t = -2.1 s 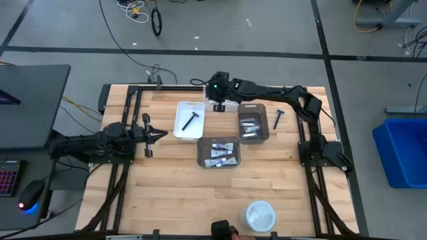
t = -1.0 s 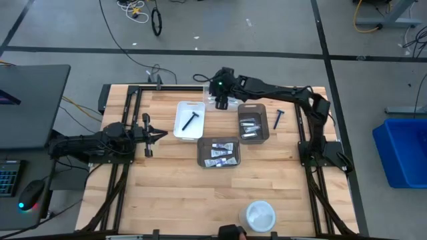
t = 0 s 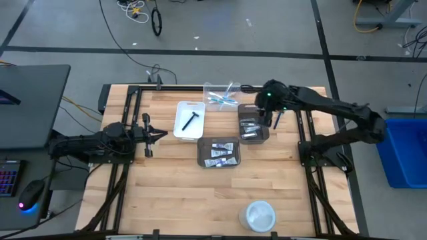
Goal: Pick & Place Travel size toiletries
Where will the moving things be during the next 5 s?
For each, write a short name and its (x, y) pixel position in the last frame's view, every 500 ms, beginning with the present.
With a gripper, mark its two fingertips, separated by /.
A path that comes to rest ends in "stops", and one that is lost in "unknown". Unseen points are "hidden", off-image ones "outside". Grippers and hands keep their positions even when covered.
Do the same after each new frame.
robot's right gripper: (257, 112)/(259, 103) (273, 107)/(280, 102) (277, 111)/(288, 110) (275, 114)/(285, 115) (275, 117)/(283, 118) (276, 115)/(283, 116) (274, 116)/(282, 118) (276, 115)/(281, 116) stops

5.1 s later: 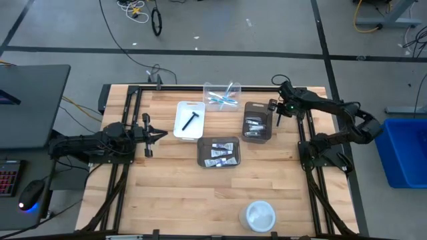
dark blue disposable razor: (280, 117) (286, 107) (286, 99) (269, 90) (251, 90) (238, 103) (232, 105) (228, 100) (227, 97) (226, 96) (224, 92)
robot's left gripper: (168, 132)/(168, 133) (168, 132)/(168, 133) (168, 132)/(168, 133) (168, 132)/(168, 133) (168, 132)/(168, 133) (168, 132)/(168, 133) (168, 132)/(168, 133) (168, 132)/(168, 133) (167, 130)/(167, 132) (159, 123)/(159, 124) (167, 116)/(167, 117)
robot's right gripper: (279, 113)/(281, 114) (285, 102)/(286, 103) (285, 94)/(287, 95) (268, 80)/(270, 80) (245, 91)/(246, 89) (233, 103)/(234, 101) (228, 108)/(228, 106) (225, 100)/(225, 97) (224, 98)/(225, 96) (224, 96)/(225, 93) (221, 92)/(222, 89)

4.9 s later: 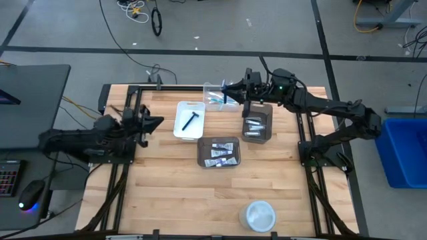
dark blue disposable razor: (224, 92) (223, 93) (222, 95) (222, 99) (220, 102) stops
robot's left gripper: (163, 118)/(163, 118) (184, 112)/(185, 114) (207, 109)/(209, 117) (217, 106)/(219, 116) (217, 104)/(218, 114) (222, 105)/(223, 115) (223, 107)/(223, 116) (223, 110)/(223, 113) stops
robot's right gripper: (222, 91)/(223, 89) (221, 92)/(221, 89) (220, 95)/(220, 93) (219, 99)/(219, 97) (219, 102)/(219, 100) (218, 102)/(218, 100) (218, 103)/(218, 101) (218, 103)/(218, 101) (218, 104)/(218, 101) (218, 104)/(218, 102) (218, 109)/(218, 102)

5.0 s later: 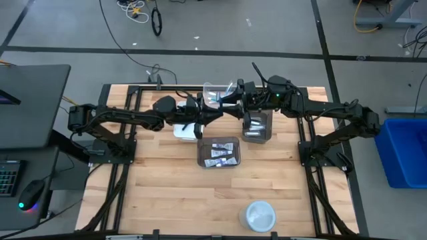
dark blue disposable razor: (220, 103) (219, 99) (211, 93) (198, 92) (195, 100) (197, 109) (196, 119) (197, 122) (197, 125) stops
robot's left gripper: (223, 112)/(223, 113) (221, 107)/(221, 109) (213, 103)/(213, 104) (196, 99)/(196, 100) (190, 107)/(190, 109) (191, 116)/(191, 117) (189, 126)/(190, 126) (188, 126)/(191, 128) (191, 129)/(195, 132) (200, 118)/(201, 119) (196, 116)/(196, 116)
robot's right gripper: (218, 109)/(218, 102) (224, 103)/(224, 96) (233, 96)/(233, 91) (234, 95)/(234, 94) (235, 99)/(235, 99) (235, 101)/(235, 101) (236, 103)/(236, 103) (236, 104)/(236, 103) (237, 104)/(237, 103) (247, 101)/(247, 101) (254, 100)/(254, 100)

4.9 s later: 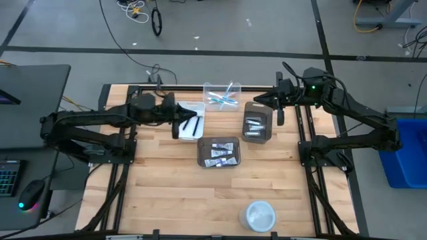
robot's left gripper: (197, 113)/(197, 113) (187, 132)/(187, 132) (174, 136)/(174, 136) (170, 136)/(170, 136) (171, 142)/(171, 142) (171, 147)/(171, 147) stops
robot's right gripper: (254, 99)/(254, 99) (254, 100)/(254, 100) (252, 101)/(252, 101) (252, 101)/(252, 100) (252, 101)/(252, 100) (252, 101)/(252, 101) (252, 101)/(252, 100) (252, 101)/(252, 100) (251, 106)/(251, 106) (263, 130)/(263, 130) (271, 142)/(271, 142)

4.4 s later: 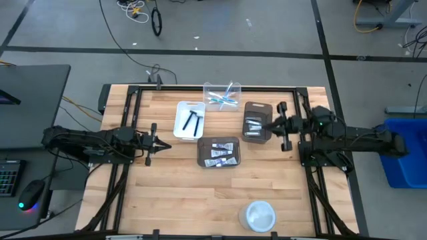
robot's right gripper: (261, 127)/(261, 127) (271, 141)/(271, 141) (267, 135)/(267, 135) stops

